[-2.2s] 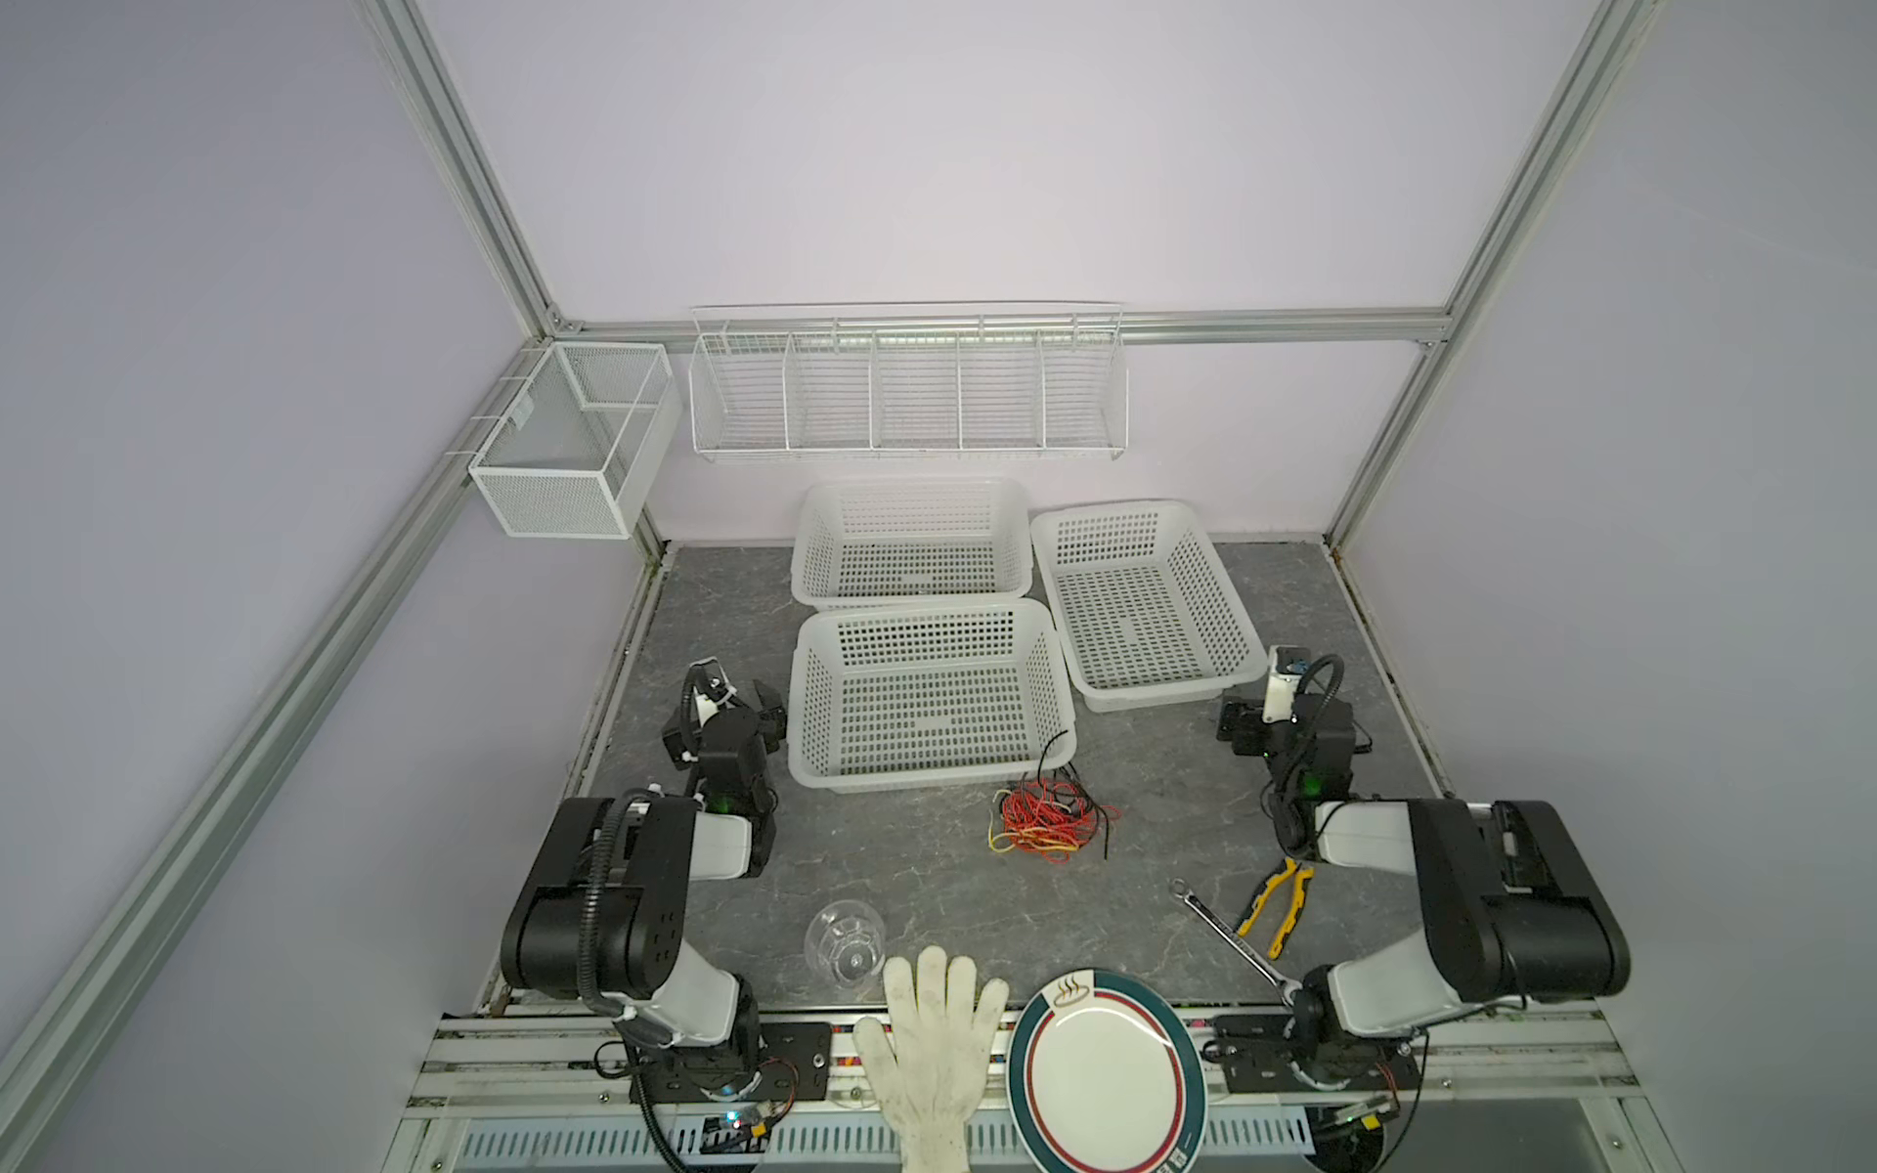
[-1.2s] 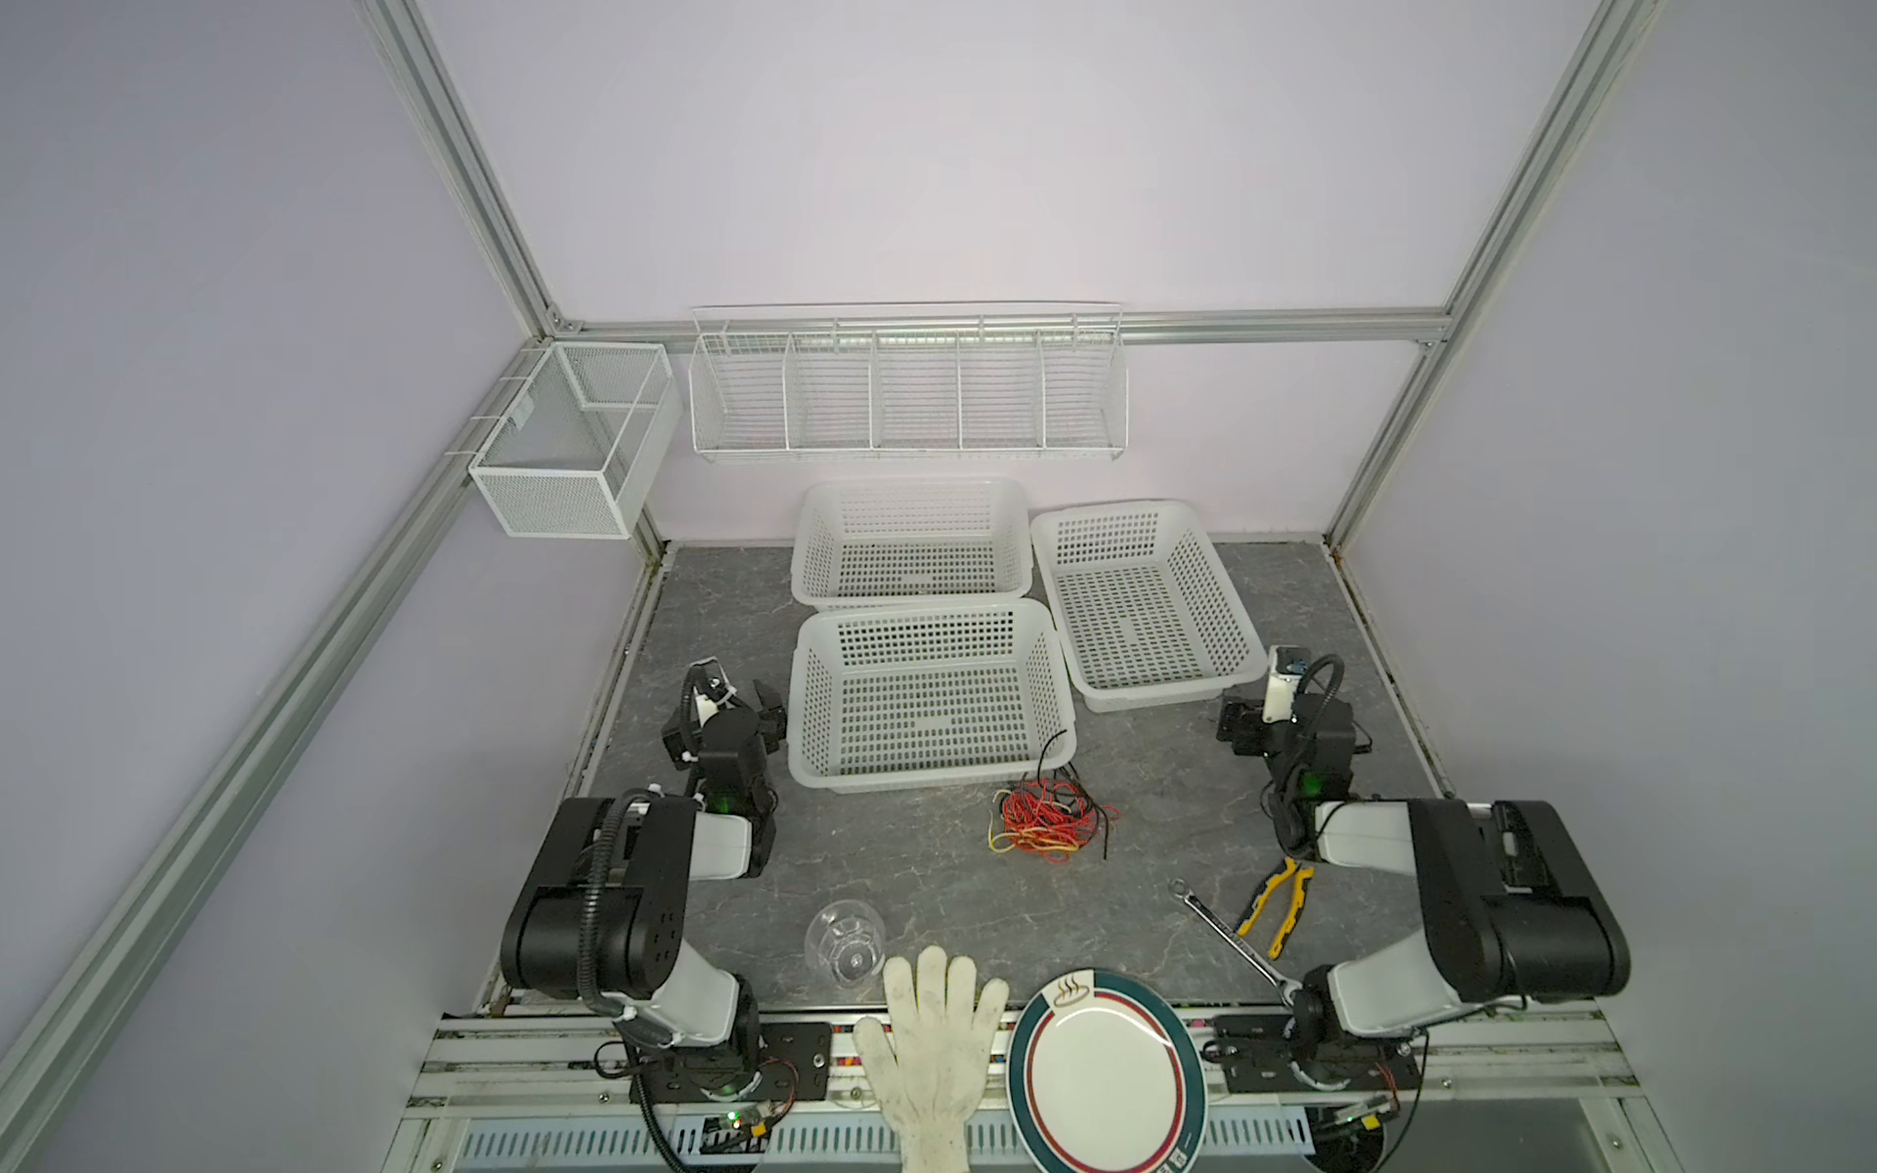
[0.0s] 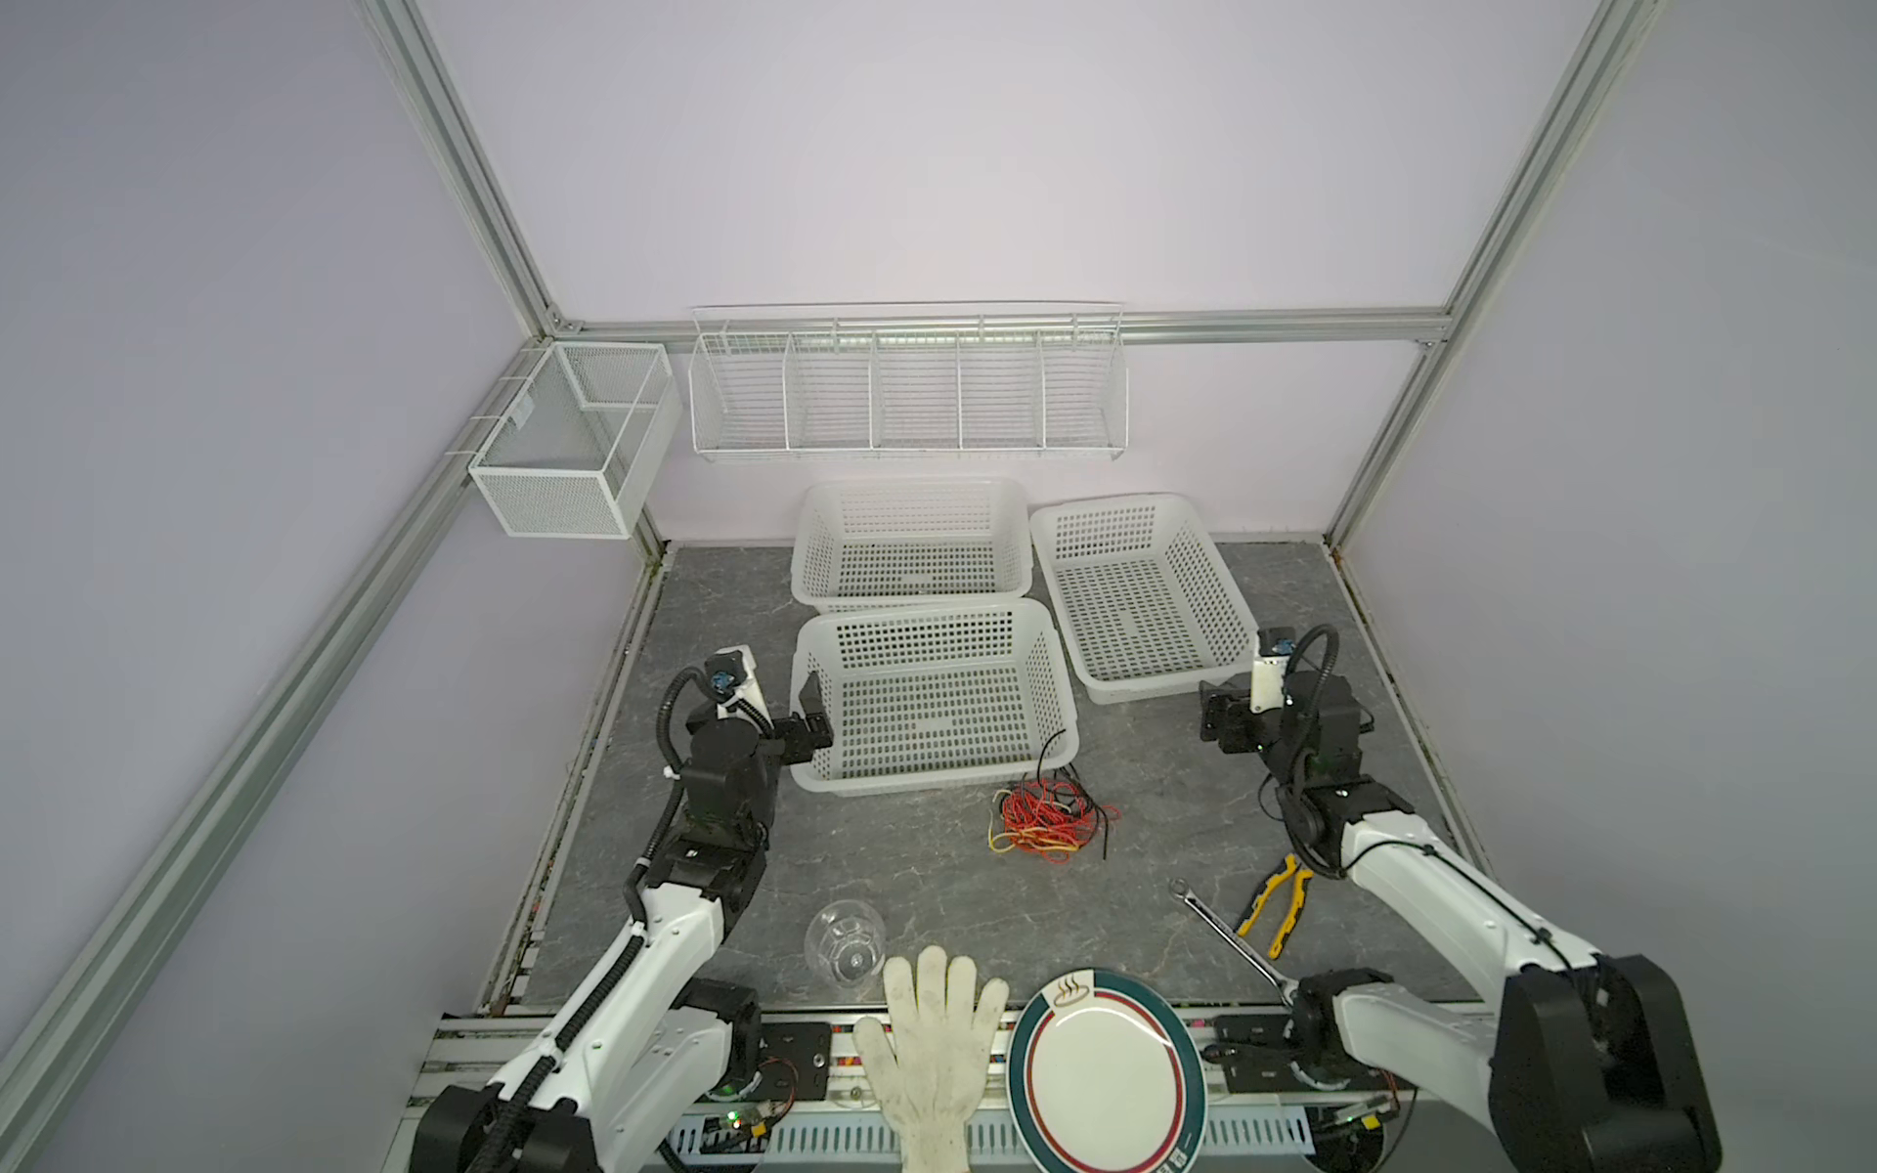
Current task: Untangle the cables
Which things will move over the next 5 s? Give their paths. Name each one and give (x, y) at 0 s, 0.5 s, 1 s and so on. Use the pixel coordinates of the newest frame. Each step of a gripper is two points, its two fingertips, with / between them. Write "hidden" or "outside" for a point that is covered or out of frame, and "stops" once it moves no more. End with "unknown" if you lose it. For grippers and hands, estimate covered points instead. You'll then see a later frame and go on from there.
red cable: (1047, 809) (1047, 809) (1047, 809) (1047, 809) (1047, 809) (1045, 807) (1085, 795) (1129, 797) (1105, 819) stops
yellow cable: (1035, 833) (1035, 833) (1035, 833) (1035, 833) (1035, 833) (1032, 830) (1073, 816) (1119, 815) (1093, 839) stops
black cable: (1056, 786) (1056, 786) (1056, 786) (1056, 786) (1056, 786) (1051, 779) (1082, 757) (1127, 751) (1118, 772) stops
black cable: (1073, 806) (1073, 806) (1073, 806) (1073, 806) (1073, 806) (1066, 803) (1091, 794) (1133, 795) (1129, 810) stops
left gripper: (768, 683)/(812, 674) (850, 724)/(888, 711) (932, 764)/(964, 748) (957, 778)/(987, 762) (951, 774)/(981, 764) (954, 775)/(984, 767) (961, 776)/(991, 765) (1004, 777)/(1033, 767) (1081, 777)/(1102, 773) (1125, 766)/(1140, 760) (1130, 750)/(1139, 745)
right gripper: (1202, 692)/(1238, 686) (1129, 720)/(1159, 711) (1056, 748)/(1081, 735) (1019, 757)/(1041, 742) (1018, 754)/(1032, 743) (1034, 730)/(1043, 724) (1093, 689)/(1102, 683) (1140, 684)/(1149, 678) (1133, 702)/(1142, 696) (1127, 713)/(1137, 706) (1135, 725)/(1152, 716)

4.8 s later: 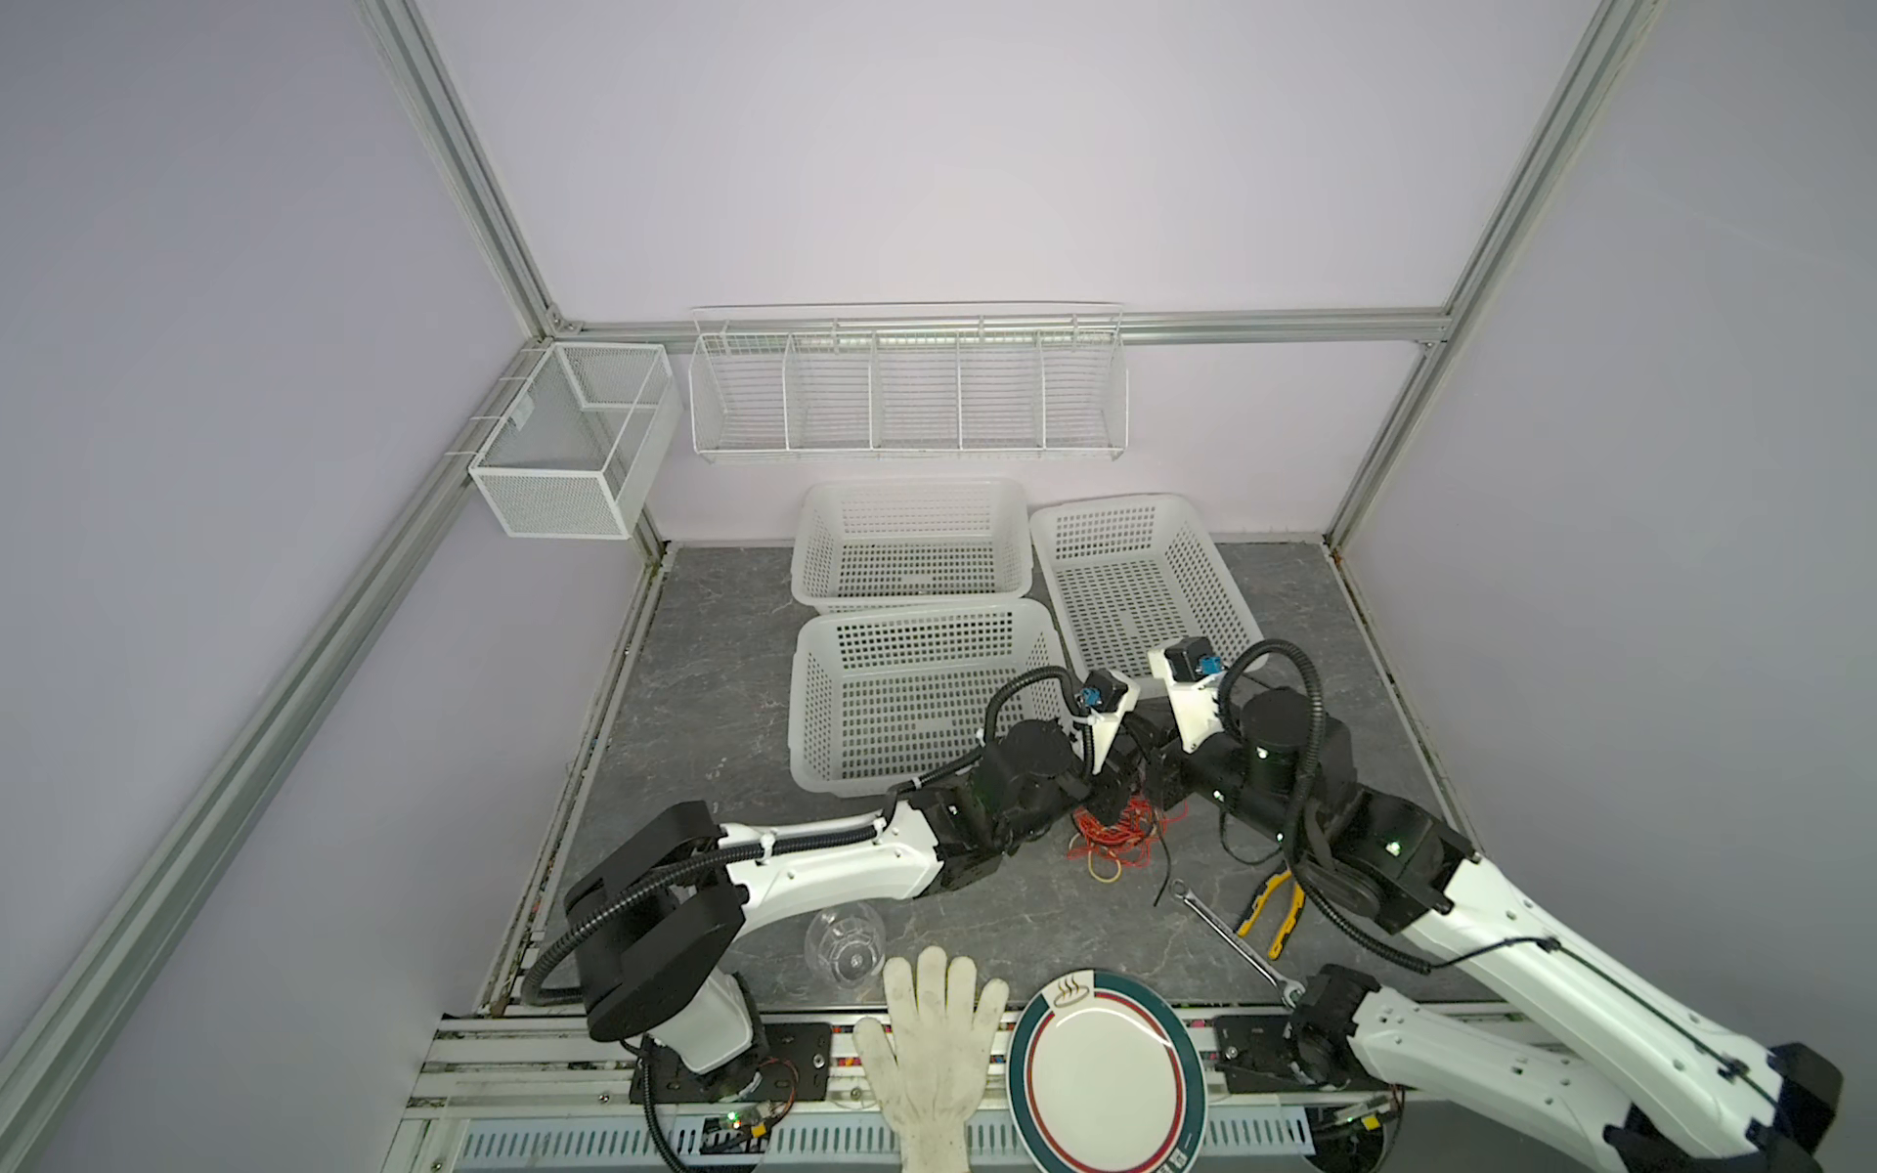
red cable: (1115, 824) (1104, 809) (1103, 809) (1103, 809) (1110, 802) (1120, 773) (1131, 784) (1101, 786) (1088, 809) stops
yellow cable: (1106, 845) (1100, 834) (1100, 835) (1100, 836) (1105, 831) (1128, 789) (1142, 794) (1087, 809) (1070, 830) (1080, 840) (1082, 842)
black cable: (1126, 780) (1116, 772) (1115, 774) (1115, 774) (1115, 769) (1106, 752) (1083, 756) (1003, 766) (1002, 791) (1039, 814) (1048, 818)
black cable: (1144, 821) (1136, 803) (1142, 803) (1139, 804) (1145, 798) (1179, 779) (1208, 775) (1202, 786) (1202, 786) (1203, 795) (1195, 831)
left gripper: (1135, 754)/(1144, 748) (1122, 743)/(1131, 740) (1125, 747)/(1134, 744) (1126, 750)/(1135, 747) (1119, 738)/(1127, 735) (1087, 714)/(1096, 711) (1031, 723)/(1040, 720) (919, 724)/(928, 721) (930, 743)/(938, 740) (996, 759)/(1005, 756) (1008, 762)/(1017, 759)
right gripper: (1123, 721)/(1135, 713) (1152, 729)/(1176, 720) (1132, 766)/(1151, 752) (1129, 772)/(1141, 762) (1154, 771)/(1164, 765) (1210, 755)/(1219, 749) (1268, 749)/(1277, 743) (1297, 755)/(1306, 749) (1300, 754)/(1313, 740) (1284, 745)/(1305, 720) (1232, 754)/(1255, 734)

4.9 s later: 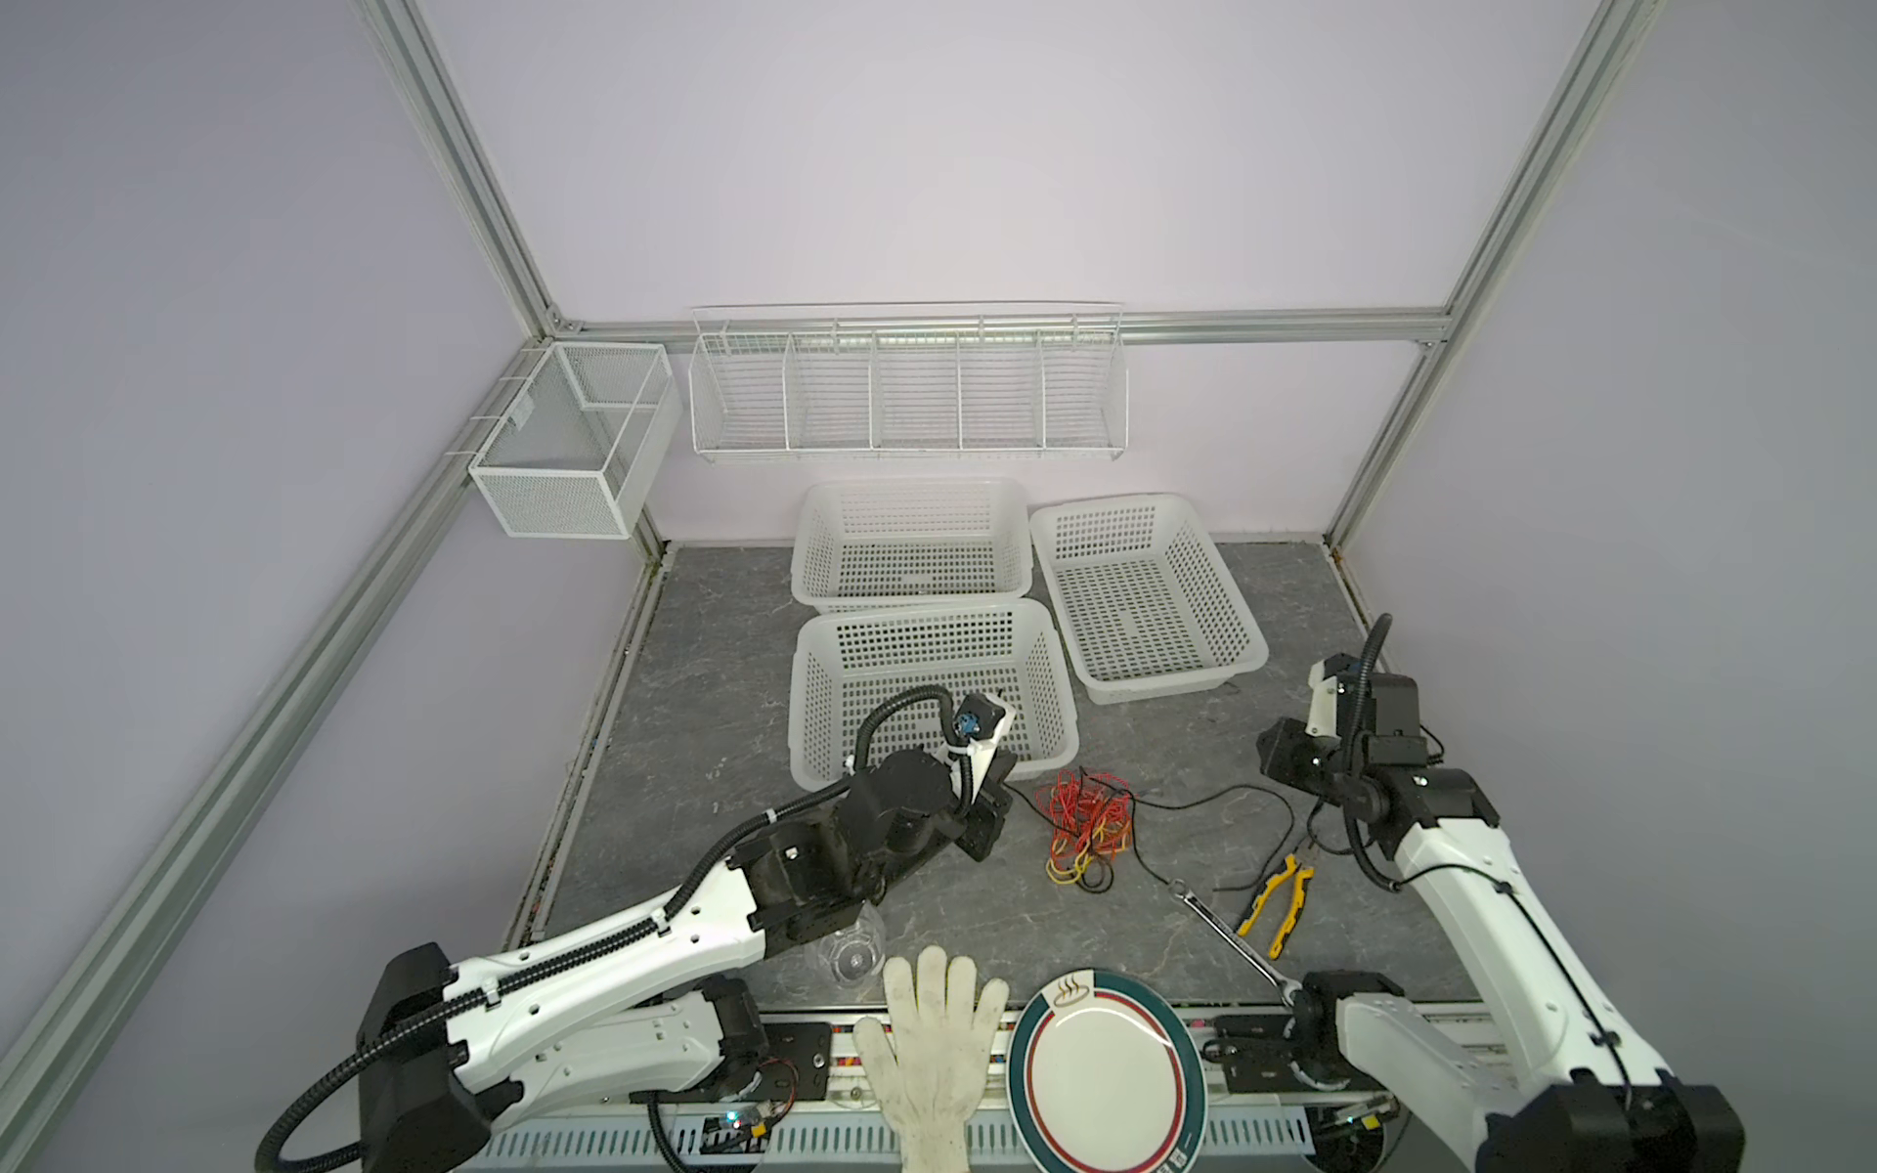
yellow cable: (1082, 842) (1082, 842) (1079, 842) (1077, 844) (1076, 845) (1076, 845) (1074, 845) (1077, 845) (1075, 845) (1075, 845) (1117, 809)
black cable: (1047, 818) (1053, 815) (1053, 815) (1053, 815) (1053, 815) (1053, 815) (1053, 815) (1053, 815) (1053, 815) (1051, 815) (1079, 777)
right gripper: (1258, 745)/(1282, 724) (1126, 792)/(1150, 771) (1094, 818)/(1115, 798) (1077, 808)/(1098, 789) (1065, 800)/(1086, 782) (1059, 801)/(1079, 783) (1068, 809)/(1086, 792) (1092, 806)/(1110, 791) (1083, 815)/(1101, 801) (1084, 821)/(1096, 810) (1141, 745)/(1150, 739)

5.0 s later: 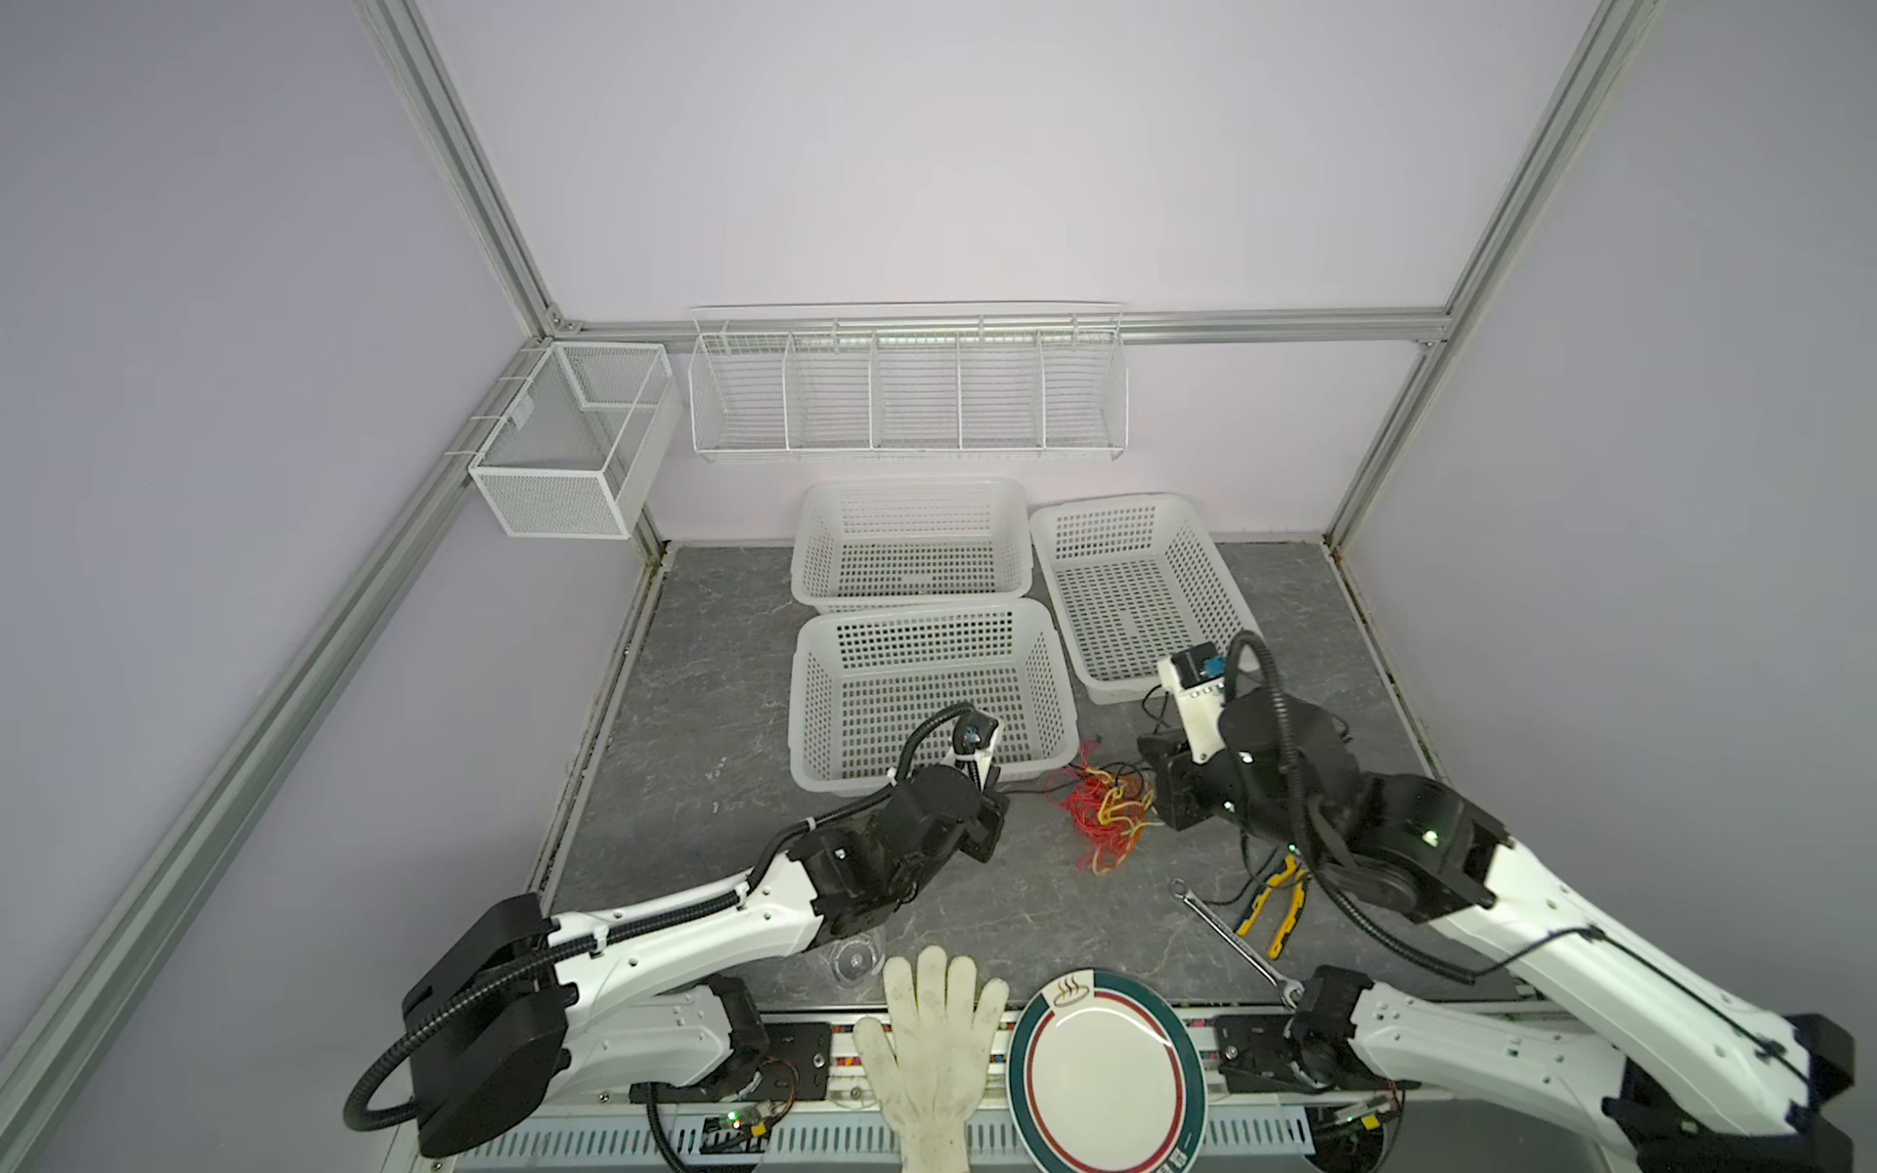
black cable: (1079, 777) (1109, 792) (1109, 774) (1099, 766) (1097, 753) (1092, 746) (1096, 733) (1091, 717) (1085, 700) (1059, 676) (959, 625)
left gripper: (994, 789)/(1003, 786) (994, 821)/(1003, 818) (1000, 839)/(1056, 824) (1025, 801)/(1068, 794) (1073, 759)/(1102, 756) (1099, 730)/(1111, 727) (1103, 706)/(1112, 703) (1095, 678)/(1103, 675) (1084, 650)/(1093, 647) (1054, 621)/(1064, 619) (944, 589)/(956, 589)
right gripper: (1141, 745)/(1150, 739) (1185, 701)/(1194, 695) (1150, 713)/(1158, 707) (1118, 720)/(1127, 714) (1100, 728)/(1109, 723) (1106, 740)/(1127, 724) (1113, 801)/(1132, 783) stops

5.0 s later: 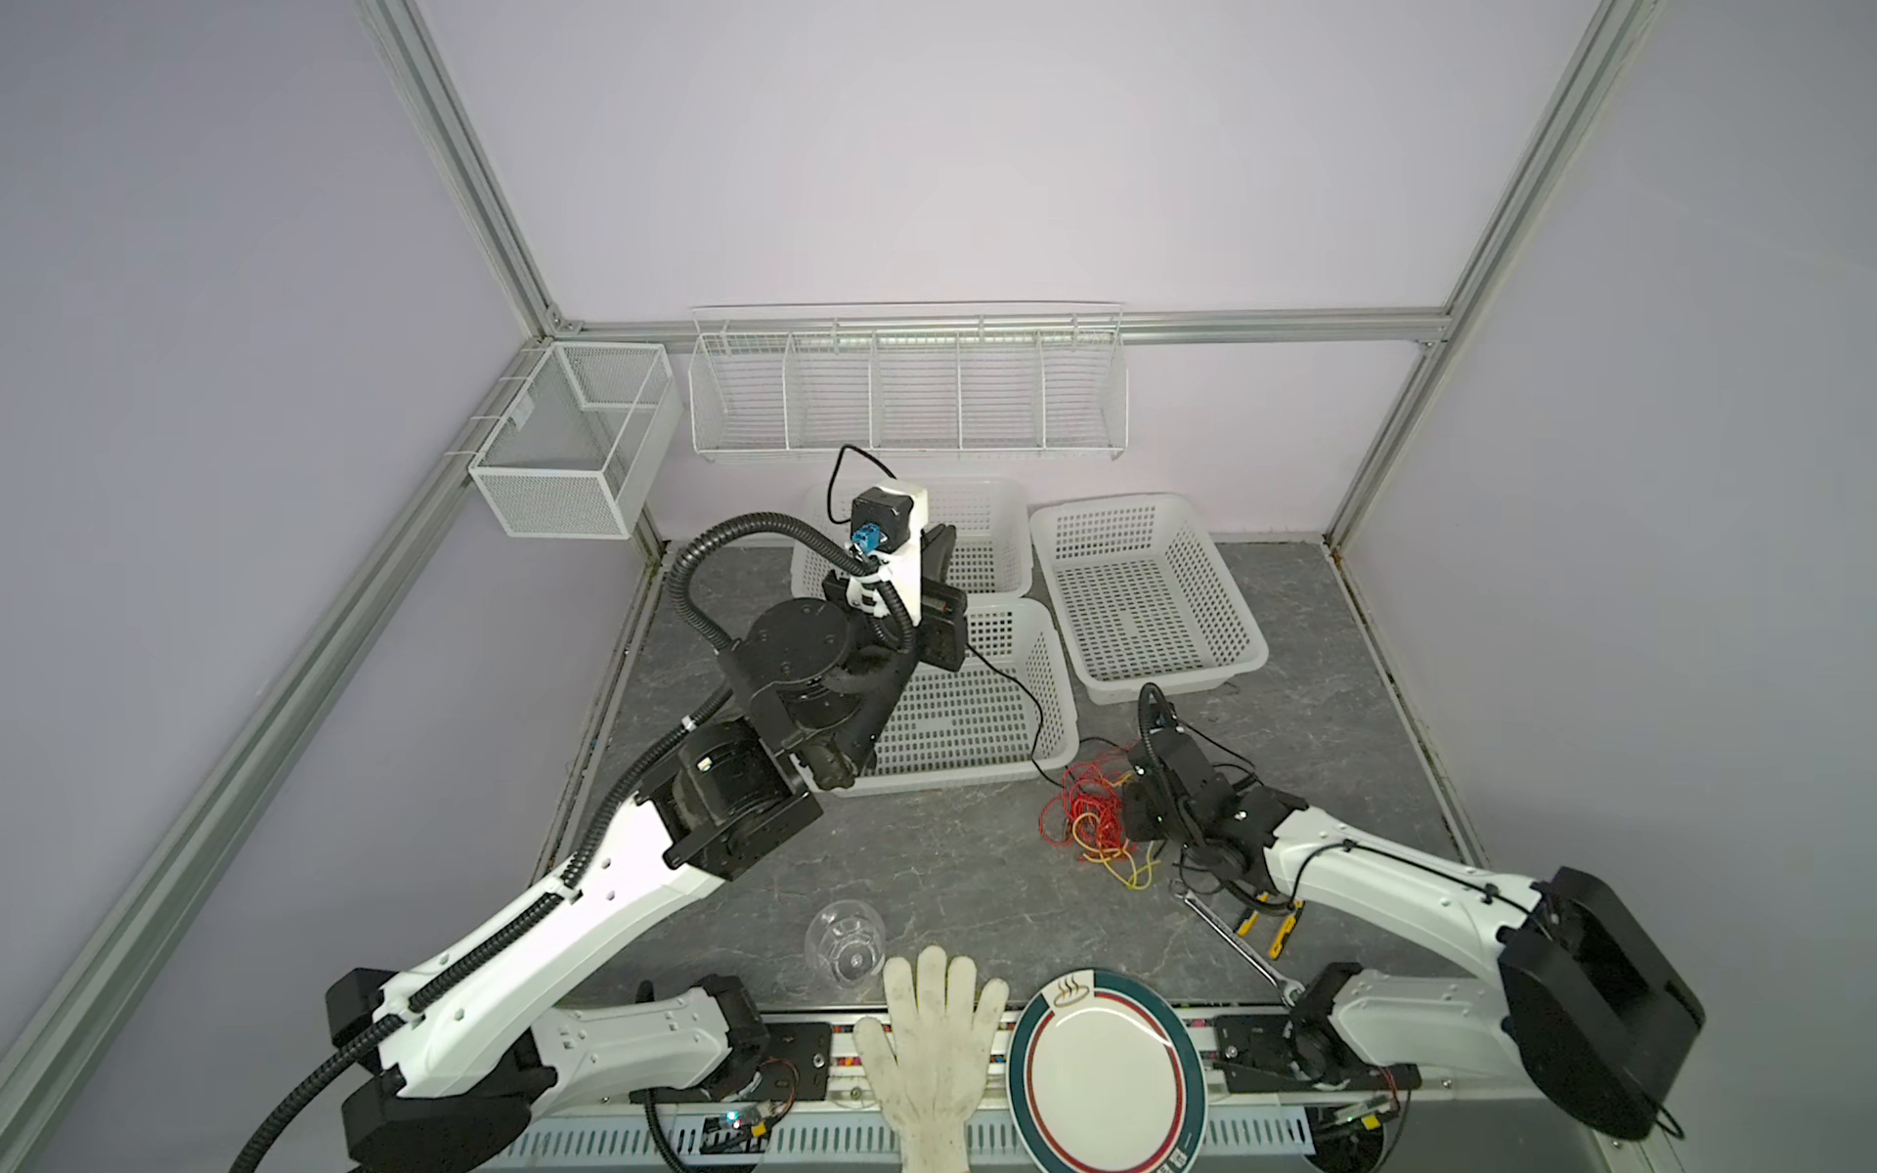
black cable: (959, 625) (921, 554) (944, 625) (955, 680) (962, 720) stops
black cable: (1167, 818) (1164, 818) (1155, 818) (1155, 818) (1155, 818) (1161, 818) (1170, 818) (1170, 815) (1166, 807) (1160, 793) (1147, 772)
left gripper: (944, 589)/(956, 589) (935, 531)/(947, 531) (944, 613)/(956, 613) (955, 675)/(967, 675) (957, 720)/(991, 720) (978, 730)/(1019, 713) (1010, 749)/(1053, 732) (1023, 751)/(1064, 736) (1024, 755)/(1065, 740) (1027, 758)/(1068, 743) (1047, 757)/(1088, 738)
right gripper: (1120, 804)/(1129, 798) (1117, 804)/(1126, 798) (1103, 798)/(1112, 792) (1095, 792)/(1104, 786) (1078, 774)/(1097, 765) (1082, 763)/(1111, 752) (1156, 762)/(1166, 726) (1191, 787)/(1203, 749) (1192, 791)/(1201, 759) (1189, 773)/(1196, 755) (1169, 738)/(1176, 730)

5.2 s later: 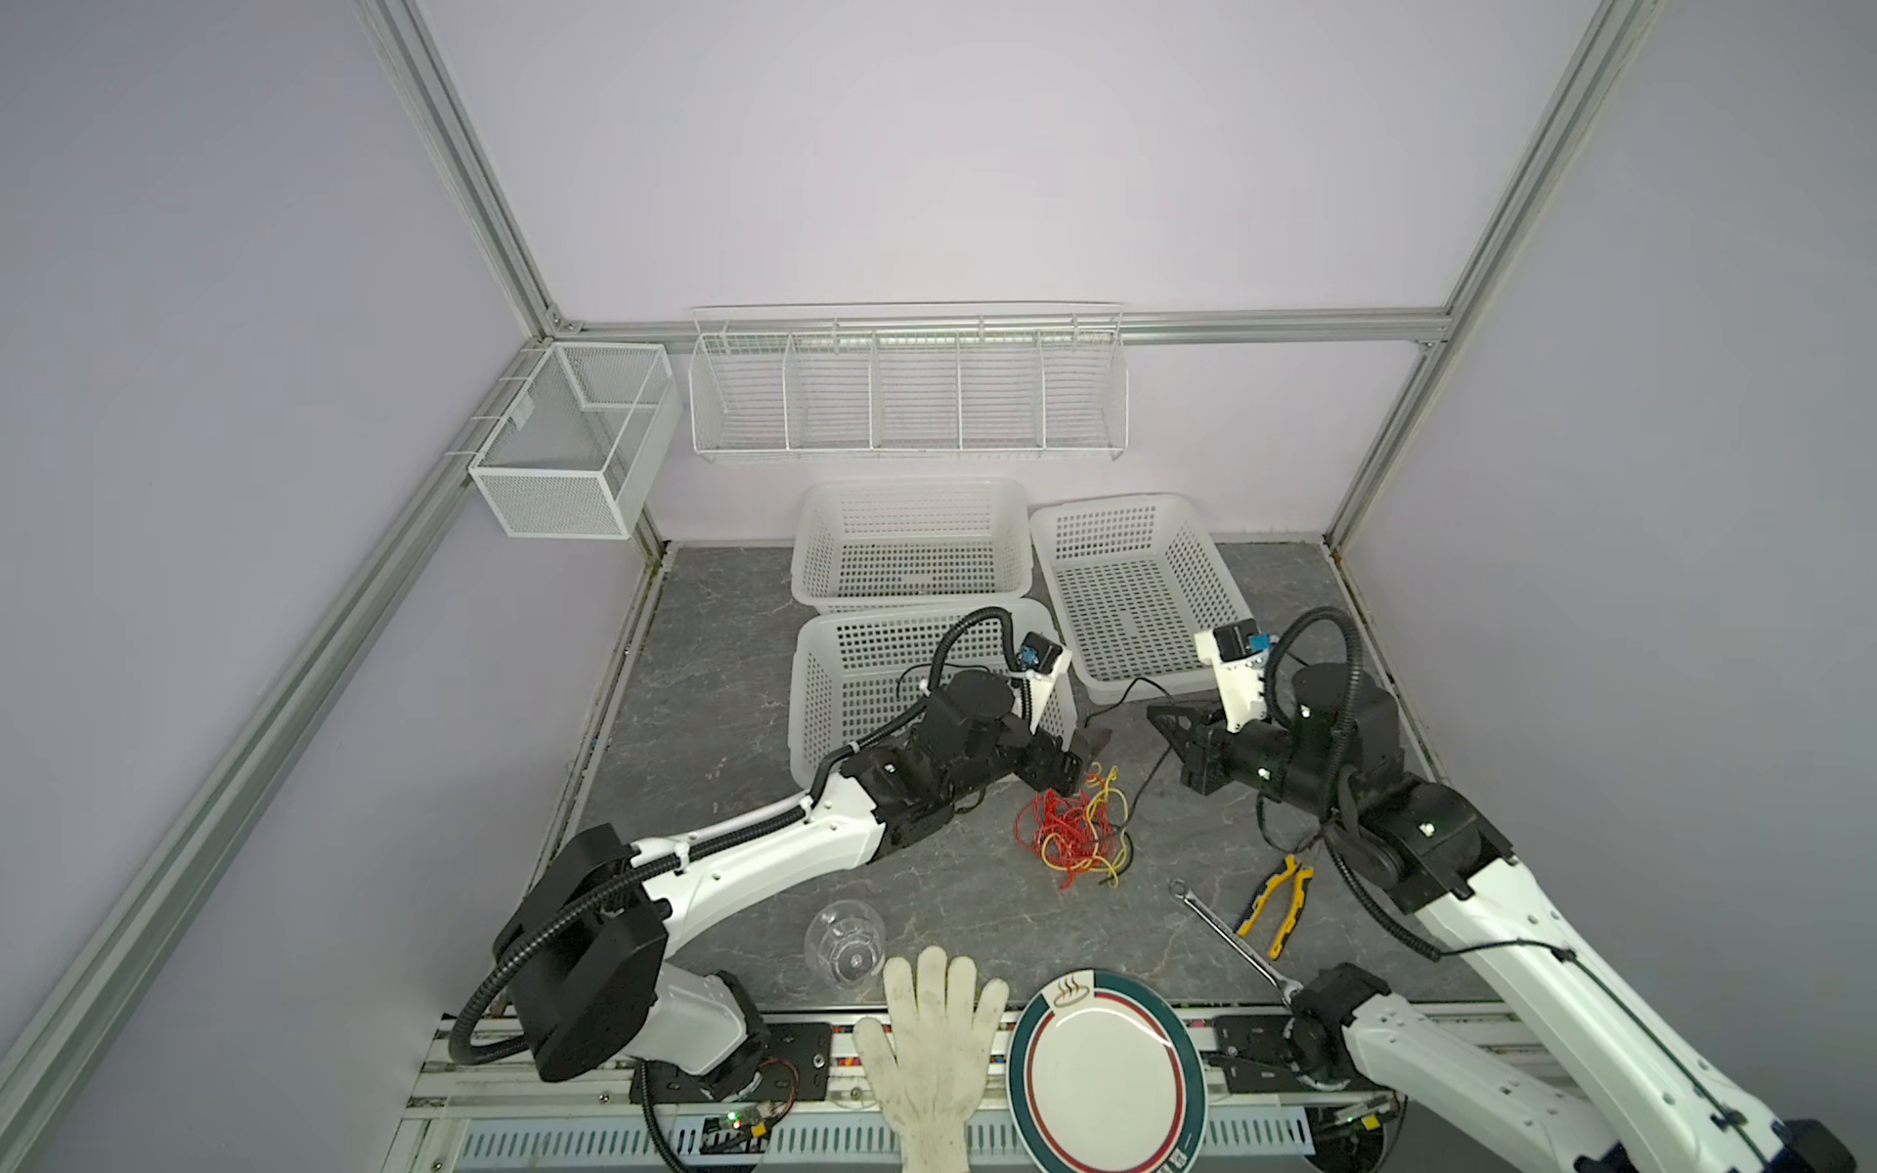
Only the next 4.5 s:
black cable: (1138, 760) (1129, 759) (1123, 743) (1100, 701) (1077, 660) (1017, 646) (954, 671) (963, 695) stops
left gripper: (1067, 754)/(1109, 730) (1086, 713)/(1125, 688) (1096, 664)/(1108, 659) (1090, 604)/(1101, 601) (1047, 563)/(1059, 560) (944, 568)/(956, 568) (906, 610)/(918, 610) (925, 675)/(945, 674) (939, 696)/(972, 692) (977, 692)/(1015, 683)
right gripper: (1147, 716)/(1155, 710) (1132, 725)/(1141, 719) (1130, 736)/(1142, 726) (1121, 757)/(1142, 739) (1108, 760)/(1129, 742) (1105, 765)/(1125, 744) (1100, 762)/(1120, 742) (1105, 758)/(1126, 738) (1117, 763)/(1138, 744) (1113, 790)/(1135, 772)

